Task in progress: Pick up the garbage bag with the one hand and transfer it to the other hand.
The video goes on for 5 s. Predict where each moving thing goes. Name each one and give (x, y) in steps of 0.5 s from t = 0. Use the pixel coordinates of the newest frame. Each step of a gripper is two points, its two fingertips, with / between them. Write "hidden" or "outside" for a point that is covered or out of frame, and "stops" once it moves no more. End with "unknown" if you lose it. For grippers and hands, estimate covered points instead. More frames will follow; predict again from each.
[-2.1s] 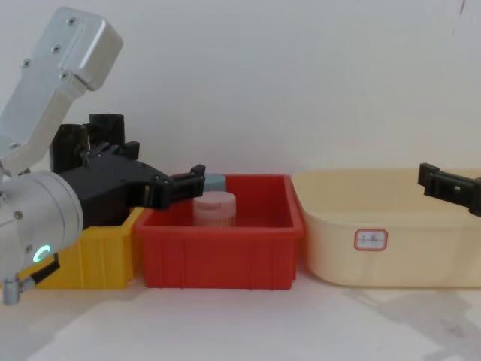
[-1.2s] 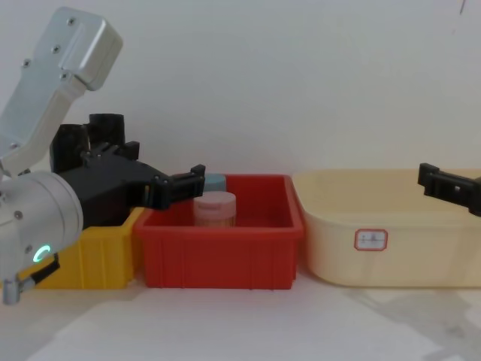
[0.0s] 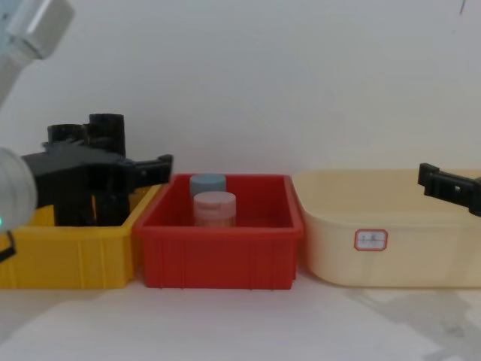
black garbage bag roll: (73, 190) (73, 190) (73, 190) (73, 190) (73, 190) (73, 190) (73, 190) (71, 189) (67, 189) (63, 189) (62, 189)
left gripper: (168, 168)/(80, 150) (105, 169)/(17, 157) (68, 167)/(0, 158) (61, 171)/(0, 162) (65, 180)/(0, 169) (75, 187)/(2, 176) (84, 189)/(14, 179) (86, 186)/(39, 178) (90, 182)/(51, 174) (94, 177)/(64, 171) (86, 175)/(74, 171)
right gripper: (424, 178)/(479, 167) (424, 178)/(479, 167) (424, 178)/(479, 167) (424, 178)/(479, 167) (424, 178)/(479, 167) (424, 178)/(479, 167) (424, 178)/(479, 167) (424, 178)/(479, 167) (424, 178)/(479, 167) (424, 178)/(479, 167) (395, 175)/(461, 162)

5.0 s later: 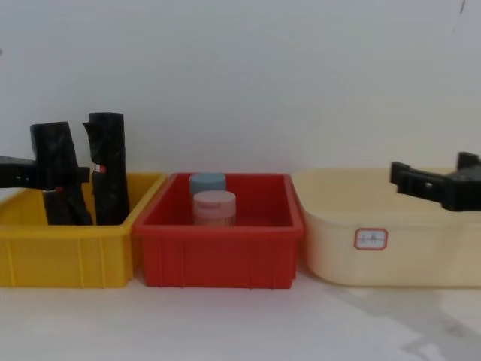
pink-lidded toothpick jar: (215, 228) (215, 228) (215, 228) (215, 228) (215, 228) (216, 228) (216, 228) (214, 228) (213, 227) (224, 203) (265, 137)
right gripper: (395, 175)/(461, 162) (315, 165)/(371, 152) (213, 158)/(255, 150) (193, 170)/(232, 157) (181, 183)/(215, 166) (194, 200)/(222, 182) (193, 207)/(220, 188) (193, 207)/(211, 193) (194, 206)/(202, 198) (204, 178)/(210, 173) (246, 114)/(250, 111)

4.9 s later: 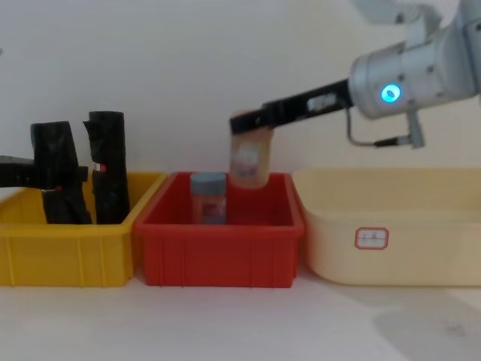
black garbage bag roll: (62, 189) (62, 189) (62, 189) (62, 189) (62, 189) (62, 189) (77, 169) (99, 102) (121, 66) (160, 51) (188, 45)
pink-lidded toothpick jar: (251, 150) (320, 88) (406, 88) (411, 146) (369, 216) stops
left gripper: (84, 174)/(74, 171) (84, 174)/(74, 171) (84, 174)/(74, 171) (84, 174)/(74, 171) (84, 174)/(74, 171) (84, 174)/(74, 171) (98, 154)/(90, 150) (116, 90)/(122, 89) (138, 51)/(144, 53) (175, 34)/(181, 38) (203, 28)/(209, 32)
right gripper: (232, 126)/(237, 123) (301, 66)/(303, 63) (384, 68)/(386, 65) (394, 119)/(395, 116) (374, 155)/(381, 152) (371, 165)/(378, 162) (370, 168)/(377, 165) (370, 169)/(377, 165) (349, 147)/(390, 123) (305, 104)/(348, 77) (277, 83)/(313, 64)

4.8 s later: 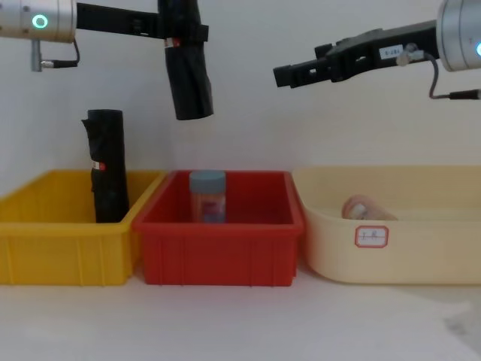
black garbage bag roll: (185, 47) (192, 44) (199, 41) stops
left gripper: (200, 29)/(206, 33) (207, 26)/(213, 30) (215, 23)/(221, 27) stops
right gripper: (277, 77)/(318, 54) (279, 92)/(306, 78) (281, 107)/(294, 102) (260, 102)/(274, 98) (236, 92)/(250, 89) (219, 89)/(230, 85) (202, 86)/(212, 82) (187, 83)/(197, 80) (175, 83)/(185, 79) (167, 83)/(176, 80) (161, 83)/(170, 80)

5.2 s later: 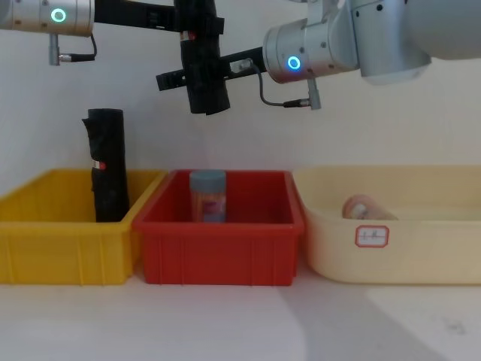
black garbage bag roll: (201, 41) (197, 41) (196, 41) (223, 34) (250, 28) (286, 23) (352, 16) (395, 9) (398, 51) (390, 148) (386, 206)
left gripper: (216, 23)/(222, 26) (216, 23)/(222, 26) (216, 23)/(222, 26) (220, 24)/(222, 27) (225, 25)/(222, 27) stops
right gripper: (159, 83)/(168, 80) (165, 82)/(169, 80) (164, 82)/(168, 80) (193, 76)/(197, 74) (222, 71)/(226, 68) (259, 66)/(263, 64) (325, 61)/(329, 59) (367, 56)/(371, 54) (372, 67)/(377, 64) (370, 80)/(377, 75) (369, 87)/(377, 81)

